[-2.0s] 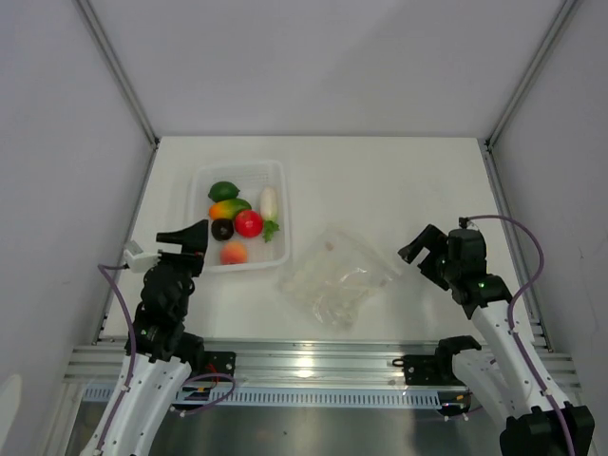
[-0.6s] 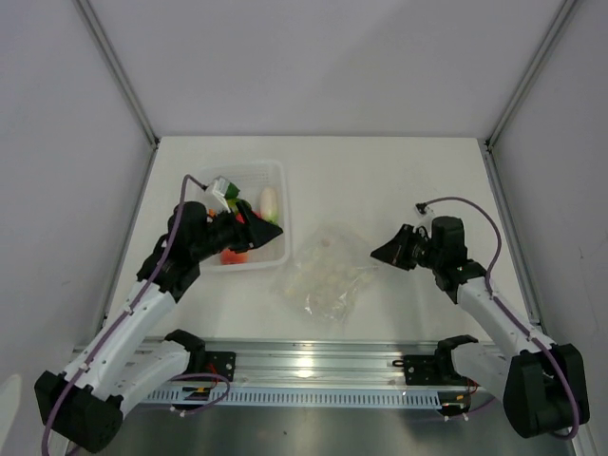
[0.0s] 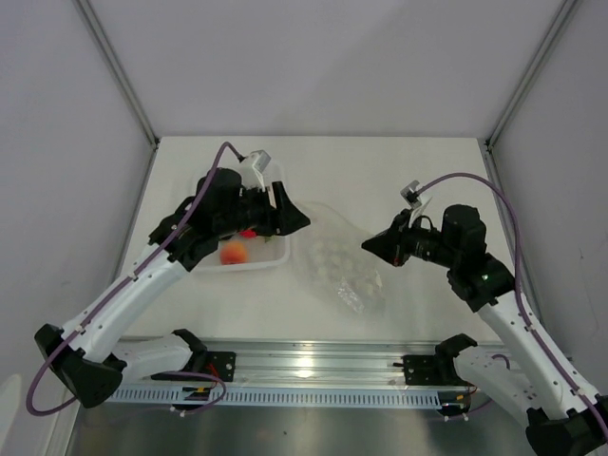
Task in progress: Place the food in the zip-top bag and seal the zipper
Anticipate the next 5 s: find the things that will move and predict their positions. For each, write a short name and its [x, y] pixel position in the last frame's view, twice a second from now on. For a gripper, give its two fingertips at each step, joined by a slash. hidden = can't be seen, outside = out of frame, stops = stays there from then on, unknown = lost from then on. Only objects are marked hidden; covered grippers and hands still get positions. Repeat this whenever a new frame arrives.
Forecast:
clear zip-top bag: [336, 258] [331, 283] [332, 282] [331, 287] [322, 303] [319, 316] [318, 320] [316, 319] [309, 294] [306, 240] [317, 233]
robot's left gripper: [291, 220]/[309, 221] [303, 234]/[322, 236] [314, 246]/[321, 248] [317, 255]/[317, 255] [285, 232]/[299, 247] [299, 252]/[306, 264] [305, 269]/[311, 287] [313, 289]/[314, 292] [304, 263]/[304, 263] [300, 227]/[300, 227] [304, 222]/[304, 222]
robot's right gripper: [364, 243]/[364, 242] [355, 262]/[356, 261] [359, 261]/[360, 260] [355, 266]/[355, 265] [344, 289]/[344, 287] [343, 295]/[343, 293] [343, 296]/[343, 295] [342, 297]/[342, 295] [337, 277]/[357, 256] [326, 229]/[354, 229] [323, 230]/[336, 232]

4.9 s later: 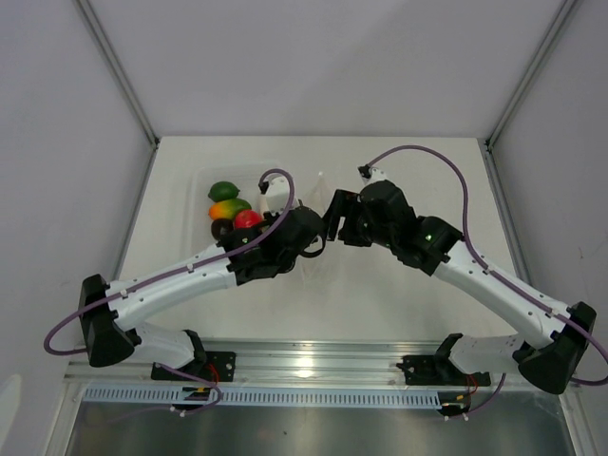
clear zip-top bag: [316, 233] [320, 234] [340, 236] [362, 243] [370, 248] stops
white radish with green leaves: [269, 211] [269, 211] [269, 211] [269, 211] [269, 211] [269, 211] [269, 211] [268, 212] [268, 212] [262, 196] [296, 208]
robot's left gripper: [304, 222]/[304, 222] [301, 231]/[301, 231] [326, 237]/[326, 237] [322, 244]/[335, 245] [272, 197]/[297, 195] [252, 185]/[276, 180] [254, 196]/[274, 191] [258, 210]/[275, 206] [260, 211]/[274, 207] [253, 196]/[268, 192] [293, 215]/[307, 213]
robot's right gripper: [316, 227]/[339, 231] [345, 232]/[345, 232] [366, 225]/[366, 225] [364, 236]/[364, 236] stops

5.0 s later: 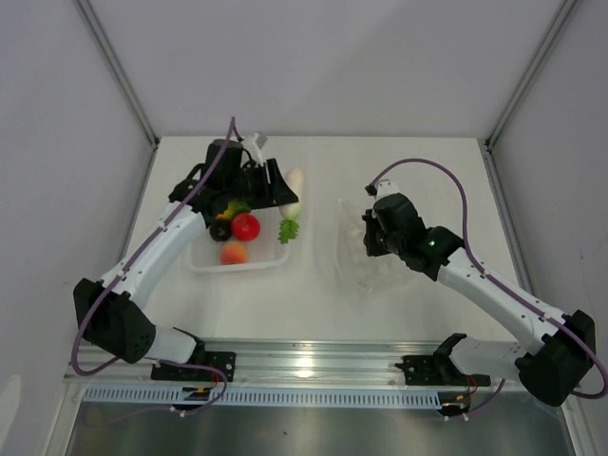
white radish with green leaves: [292, 202] [337, 262] [343, 262] [344, 249] [346, 244] [360, 257] [381, 270] [389, 272] stops
robot's left gripper: [283, 202]/[297, 199] [328, 261]/[338, 258] [338, 261]/[348, 255] [338, 250]/[348, 242] [341, 244]/[351, 237] [341, 247]/[355, 239] [337, 250]/[355, 240] [332, 240]/[348, 235] [276, 211]/[302, 200] [227, 220]/[252, 198] [227, 236]/[250, 215]
robot's right gripper: [366, 240]/[366, 240] [365, 240]/[365, 240] [364, 243]/[364, 243] [360, 245]/[360, 245] [353, 249]/[353, 249] [355, 247]/[355, 247] [357, 245]/[357, 245] [360, 248]/[360, 248] stops

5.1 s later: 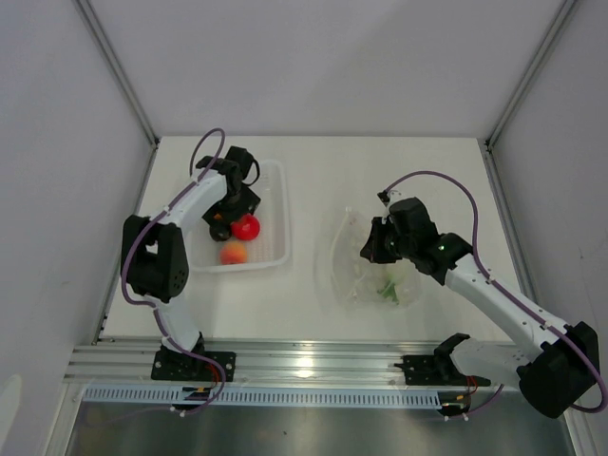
white radish with green leaves: [393, 275] [395, 276] [395, 276] [395, 276] [395, 276] [395, 276] [395, 276] [395, 276] [395, 276] [404, 273] [408, 273]
red tomato: [245, 227] [246, 227] [248, 226] [247, 225] [257, 211] [312, 220] [338, 257] [341, 263] [354, 278] [377, 268] [384, 265]
robot's left gripper: [227, 236]/[249, 215] [234, 234]/[255, 213] [238, 237]/[258, 218] [238, 238]/[255, 220] [245, 221]/[265, 202] [307, 220]/[322, 216] [334, 261]/[348, 261] [336, 265]/[351, 265] [334, 268]/[353, 266] [331, 264]/[351, 263] [298, 238]/[324, 233]

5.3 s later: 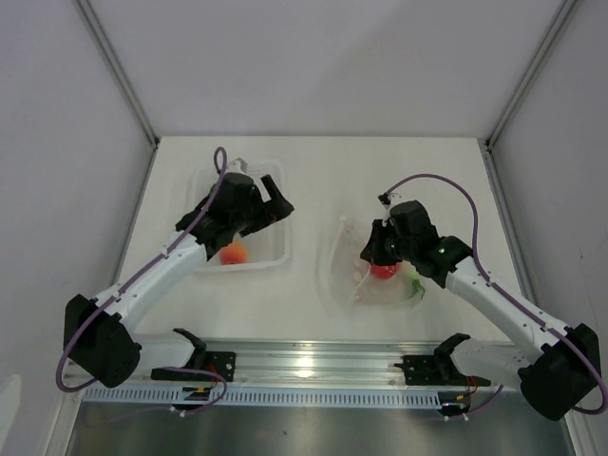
peach: [234, 254] [234, 254] [235, 255] [237, 256] [237, 256] [243, 242] [272, 224] [320, 243] [336, 258] [340, 264] [373, 281]
robot's left gripper: [263, 221]/[290, 208] [222, 253]/[246, 230] [222, 263]/[242, 242] [226, 268]/[245, 248] [228, 268]/[246, 249] [225, 246]/[244, 226] [267, 222]/[284, 214] [319, 242]/[332, 243] [333, 259]/[346, 260] [338, 259]/[352, 259] [333, 259]/[351, 260]

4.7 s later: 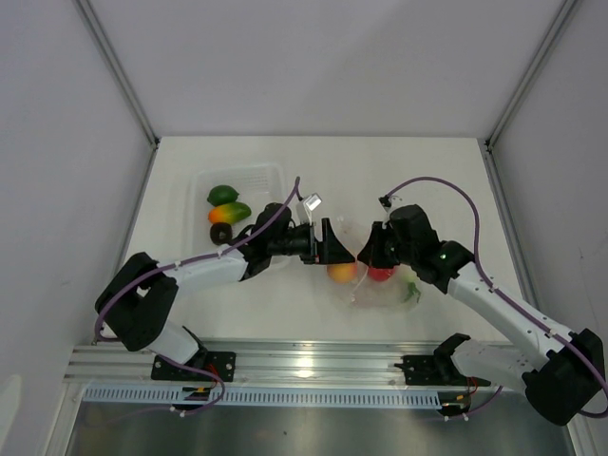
peach: [342, 269] [386, 286] [398, 291] stops
dark purple round fruit: [220, 233] [220, 233] hidden [220, 233] [219, 233] [218, 234] [214, 235] [211, 238] [211, 241] stops
robot's left gripper: [337, 259]/[354, 259] [330, 256]/[349, 257] [285, 228]/[311, 223] [218, 234]/[242, 211] [213, 249]/[233, 225] [214, 248]/[232, 225] [211, 254]/[226, 230] [208, 255]/[220, 230] [207, 259]/[218, 232] [208, 259]/[218, 236] [209, 258]/[217, 239]

